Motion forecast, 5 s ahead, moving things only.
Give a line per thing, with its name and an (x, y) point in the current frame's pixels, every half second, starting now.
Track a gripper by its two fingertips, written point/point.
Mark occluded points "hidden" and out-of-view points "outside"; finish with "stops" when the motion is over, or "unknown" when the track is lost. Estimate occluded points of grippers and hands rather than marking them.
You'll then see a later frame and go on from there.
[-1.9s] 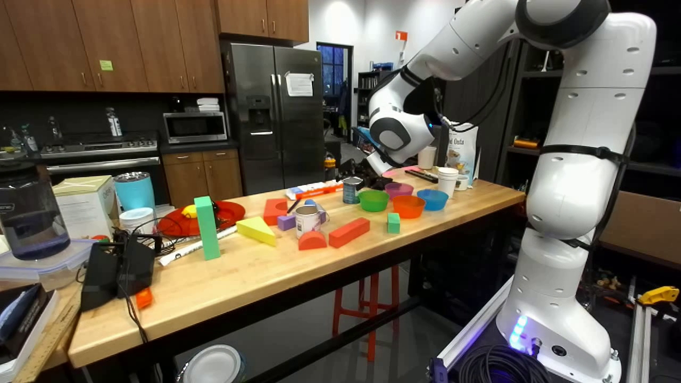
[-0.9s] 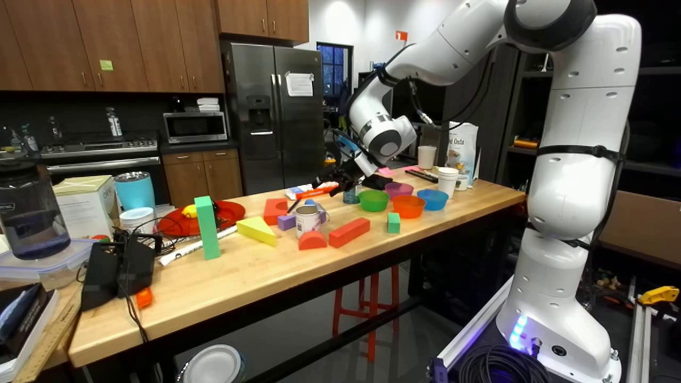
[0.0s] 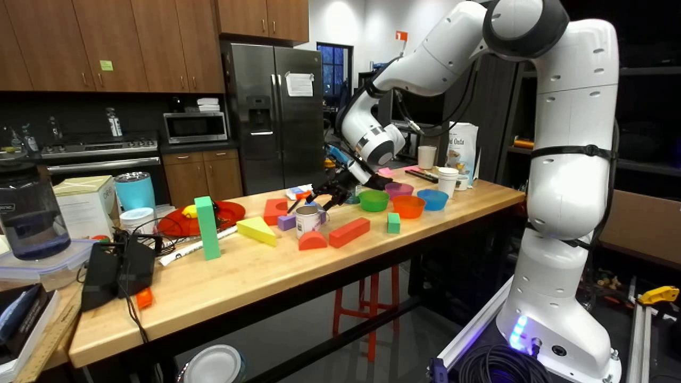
white mug with pink print: (309, 220) (309, 220) (310, 220) (312, 217) (322, 209) (340, 199) (362, 193) (383, 186) (394, 183) (397, 193) (403, 197)
small blue ball: (310, 205) (310, 205) hidden hidden hidden (309, 205) (304, 207) (298, 207) stops
gripper: (307, 203)/(322, 210) (307, 207)/(323, 214) (308, 211)/(321, 216) (312, 211)/(315, 212) (321, 206)/(322, 207) (345, 196)/(346, 196) (370, 191)/(371, 191) (391, 184)/(393, 184) (403, 180)/(404, 181) (405, 191)/(406, 191) (411, 198)/(412, 198)

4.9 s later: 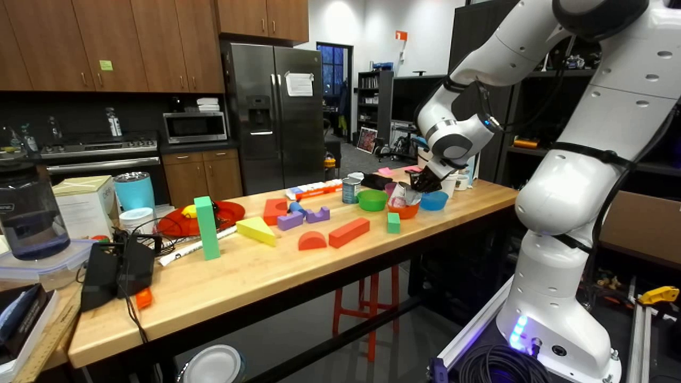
gripper: (410, 196)/(411, 197) (413, 200)/(414, 200) (409, 200)/(416, 203) (405, 196)/(423, 201) (410, 187)/(431, 191) (418, 169)/(440, 172) (427, 141)/(451, 142) (426, 132)/(451, 133) (408, 137)/(432, 138) (381, 146)/(403, 146) (349, 162)/(370, 165)

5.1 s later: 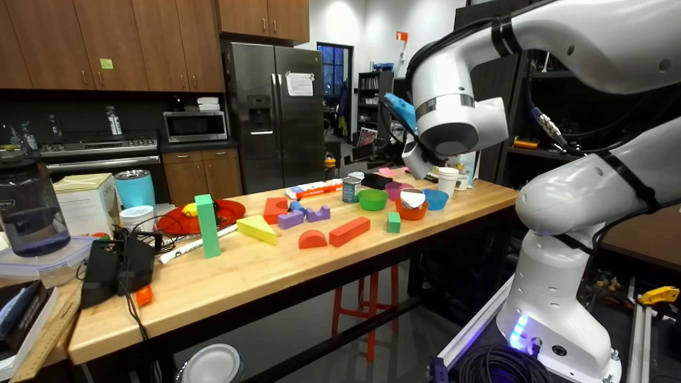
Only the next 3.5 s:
gripper: (344, 164)/(365, 168) (309, 170)/(327, 182) (305, 171)/(323, 185) (297, 175)/(313, 190) (293, 178)/(308, 194) (304, 150)/(320, 170) stops

